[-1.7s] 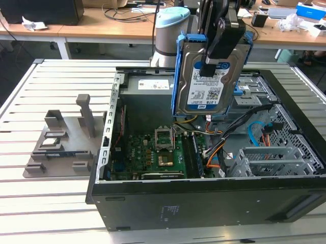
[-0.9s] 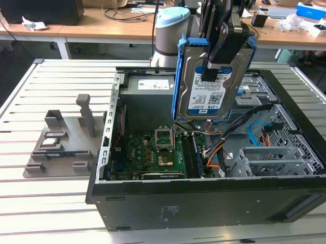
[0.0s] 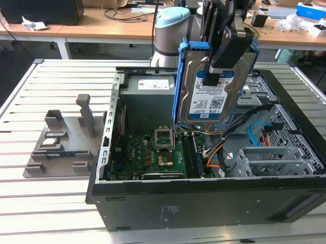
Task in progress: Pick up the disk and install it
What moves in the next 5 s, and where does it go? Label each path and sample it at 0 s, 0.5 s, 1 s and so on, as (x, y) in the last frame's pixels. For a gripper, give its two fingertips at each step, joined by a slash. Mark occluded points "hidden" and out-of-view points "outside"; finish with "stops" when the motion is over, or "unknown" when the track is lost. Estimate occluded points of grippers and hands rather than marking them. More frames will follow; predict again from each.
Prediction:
hard disk in blue caddy: (211, 85) (212, 88) (214, 91) (215, 94) (216, 97) (218, 100) (220, 103) (222, 106) (227, 109) (232, 111) (237, 114)
black two-finger gripper: (210, 85)/(208, 79) (211, 88)/(209, 82) (212, 91)/(210, 85) (213, 94)/(211, 87) (214, 98)/(212, 90) (215, 101)/(213, 94) (216, 104)/(214, 97) (219, 107)/(217, 100) (223, 111)/(221, 103) (228, 114)/(225, 105) (232, 117)/(230, 108)

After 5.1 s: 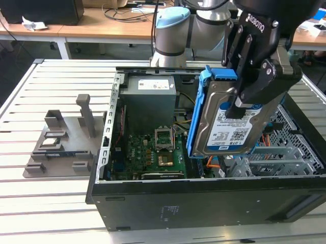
hard disk in blue caddy: (238, 115) (247, 115) (256, 115) (265, 115) (271, 115) (276, 115) (281, 115) (287, 114) (293, 114) (299, 114) (306, 114)
black two-finger gripper: (233, 117)/(231, 109) (243, 117)/(240, 109) (253, 117)/(250, 109) (263, 117)/(260, 109) (270, 117)/(267, 109) (277, 117)/(273, 109) (283, 117)/(278, 108) (289, 117)/(284, 108) (296, 117)/(291, 108) (304, 117)/(299, 108) (311, 117)/(306, 108)

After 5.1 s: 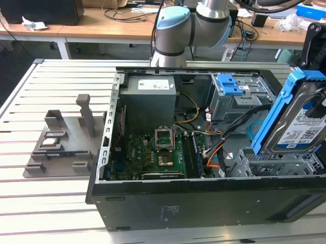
hard disk in blue caddy: (307, 114) (310, 113) (313, 112) (316, 111) (316, 111) (315, 111) (307, 114) (300, 117) (295, 120) (293, 123) (293, 124)
black two-finger gripper: (313, 117)/(308, 108) (316, 116)/(311, 107) (320, 115)/(314, 106) (323, 113)/(317, 105) (323, 113)/(317, 105) (321, 114)/(316, 105) (313, 117)/(307, 108) (304, 120)/(299, 112) (299, 123)/(294, 115) (296, 125)/(292, 117) (297, 127)/(292, 118)

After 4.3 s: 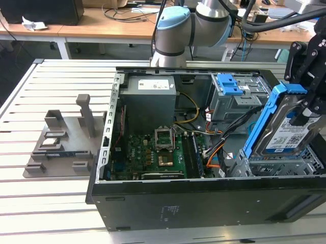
hard disk in blue caddy: (293, 122) (293, 123) (292, 125) (290, 129) (287, 133) (283, 137) (280, 141) (267, 161) (261, 169) stops
black two-finger gripper: (297, 125)/(292, 116) (296, 126)/(292, 118) (295, 128)/(291, 120) (293, 131)/(288, 123) (289, 135)/(285, 127) (286, 140)/(282, 132) (283, 144)/(279, 136) (285, 146)/(275, 132) (283, 144)/(275, 133) (279, 140)/(277, 137) (279, 140)/(277, 137)

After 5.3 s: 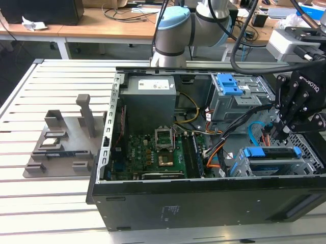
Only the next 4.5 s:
black two-finger gripper: (279, 140)/(277, 137) (282, 139)/(281, 136) (285, 137)/(283, 135) (285, 137)/(284, 134) (286, 136)/(285, 133) (287, 135)/(286, 132) (288, 134)/(286, 131) (286, 132)/(285, 129) (282, 132)/(281, 129) (280, 132)/(279, 129)

